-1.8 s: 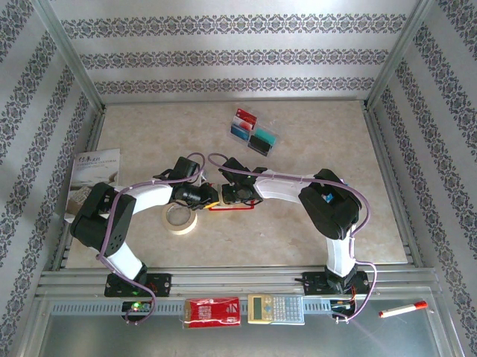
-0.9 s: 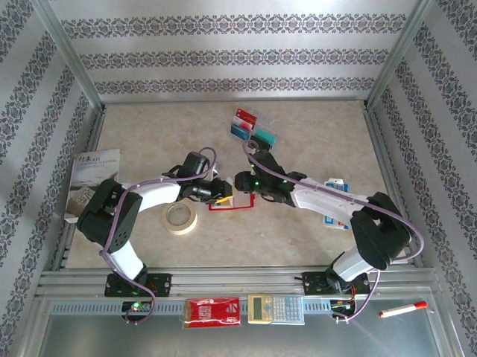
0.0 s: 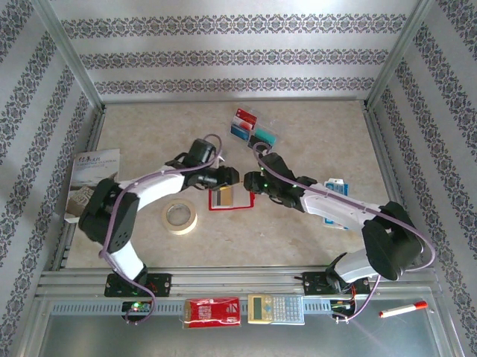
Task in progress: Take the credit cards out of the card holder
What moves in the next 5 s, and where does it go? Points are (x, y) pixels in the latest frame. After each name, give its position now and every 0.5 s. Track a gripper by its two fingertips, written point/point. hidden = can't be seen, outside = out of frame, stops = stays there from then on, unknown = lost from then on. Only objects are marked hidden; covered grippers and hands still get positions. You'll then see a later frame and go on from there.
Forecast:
orange credit card: (226, 196) (226, 196) (226, 196) (227, 196) (227, 196) (227, 196) (228, 196) (230, 196) (233, 195) (236, 195) (238, 195)
robot's left gripper: (231, 184)/(239, 181) (197, 184)/(208, 178) (203, 190)/(208, 187) (212, 199)/(217, 196) (216, 201)/(220, 200) (217, 201)/(221, 199) (218, 200)/(222, 199) (225, 197)/(229, 196) (235, 193)/(242, 190) (226, 190)/(233, 184) (225, 191)/(231, 186)
robot's right gripper: (247, 180)/(256, 181) (220, 194)/(234, 191) (226, 199)/(236, 197) (228, 198)/(235, 197) (229, 198)/(235, 197) (230, 198)/(235, 197) (229, 197)/(235, 197) (232, 190)/(239, 191) (252, 176)/(260, 178) (259, 176)/(266, 177) (240, 186)/(247, 186)

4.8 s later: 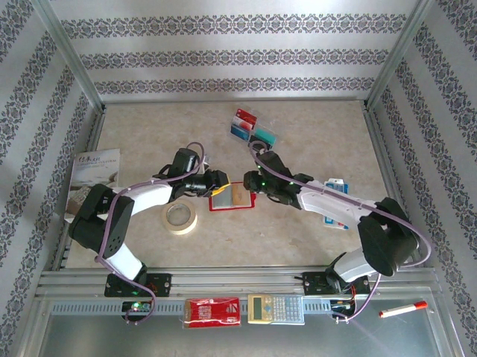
orange credit card: (238, 195) (238, 195) (238, 195) (238, 195) (237, 195) (236, 194) (234, 194) (229, 193) (224, 193) (222, 184) (222, 173)
robot's left gripper: (224, 187)/(230, 183) (226, 193)/(232, 190) (229, 197)/(233, 194) (228, 198)/(232, 196) (229, 198)/(232, 197) (230, 198)/(232, 197) (230, 198)/(231, 197) (229, 197)/(230, 197) (221, 195)/(221, 194) (212, 195)/(212, 195) (214, 180)/(214, 180)
robot's right gripper: (247, 180)/(254, 180) (241, 189)/(247, 189) (239, 192)/(245, 192) (242, 193)/(248, 194) (238, 193)/(244, 194) (238, 193)/(244, 194) (238, 193)/(244, 194) (239, 193)/(244, 194) (239, 181)/(245, 182) (243, 173)/(249, 176) (254, 162)/(263, 169)

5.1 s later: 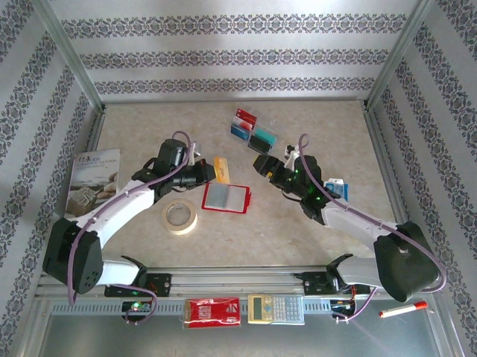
orange credit card: (221, 170) (230, 150) (231, 148) (238, 151) (263, 127) (270, 115) (271, 113) (270, 118) stops
robot's left gripper: (216, 174)/(216, 174) (223, 157)/(224, 157) (225, 155)/(225, 154) (220, 161)/(222, 159) (181, 170)/(199, 162) (176, 174)/(197, 166) (176, 175)/(197, 167) stops
robot's right gripper: (254, 160)/(263, 168) (242, 153)/(247, 163) (236, 153)/(237, 157) (239, 156)/(239, 156) (271, 134)/(271, 134) (270, 119)/(270, 119) (278, 113)/(278, 113) (275, 121)/(276, 121) stops

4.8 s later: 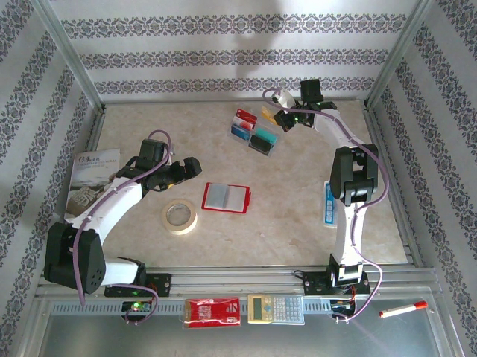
robot's right gripper: (275, 118)/(276, 118) (276, 120)/(277, 120) (274, 123)/(276, 122) (277, 119)/(282, 116) (264, 129)/(269, 126) (266, 131)/(273, 128) (270, 128)/(276, 126) (242, 158)/(252, 156) (231, 199)/(241, 198) (237, 195)/(247, 194) (223, 200)/(236, 196)

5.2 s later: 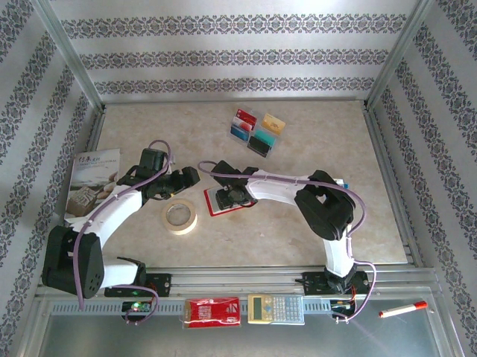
robot's left gripper: (181, 188)/(198, 179) (197, 192)/(205, 187) (210, 200)/(215, 197) (214, 199)/(218, 196) (213, 201)/(217, 198) (218, 201)/(221, 199) (219, 201)/(222, 200) (232, 195)/(238, 191) (231, 191)/(240, 185) (200, 188)/(211, 181) (203, 195)/(211, 189)
robot's right gripper: (224, 203)/(236, 199) (228, 201)/(236, 199) (229, 201)/(235, 199) (228, 201)/(235, 199) (228, 201)/(235, 199) (228, 201)/(234, 200) (230, 200)/(237, 199) (240, 184)/(249, 184) (242, 182)/(251, 183) (220, 197)/(229, 195) (228, 203)/(235, 201)

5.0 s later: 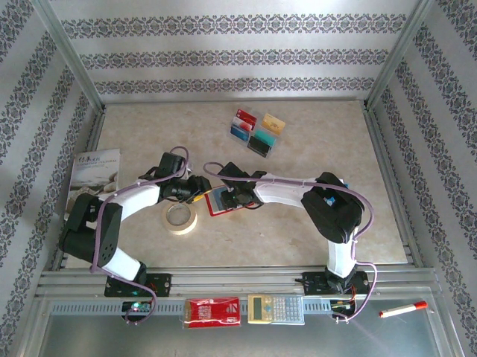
blue credit card: (222, 199) (222, 199) (222, 199) (222, 199) (223, 199) (224, 198) (228, 196) (234, 195) (238, 195) stops
robot's left gripper: (203, 195)/(211, 189) (210, 199)/(216, 195) (214, 202)/(219, 199) (214, 200)/(219, 198) (215, 200)/(220, 197) (217, 200)/(221, 198) (224, 195)/(228, 192) (236, 191)/(241, 188) (227, 187)/(233, 184) (226, 195)/(230, 192) (227, 196)/(230, 194)
robot's right gripper: (228, 203)/(235, 201) (229, 202)/(235, 201) (229, 202)/(235, 201) (229, 202)/(235, 201) (229, 202)/(235, 201) (229, 202)/(235, 201) (233, 185)/(238, 186) (245, 179)/(252, 181) (242, 183)/(247, 184) (240, 190)/(247, 190) (242, 193)/(248, 193)

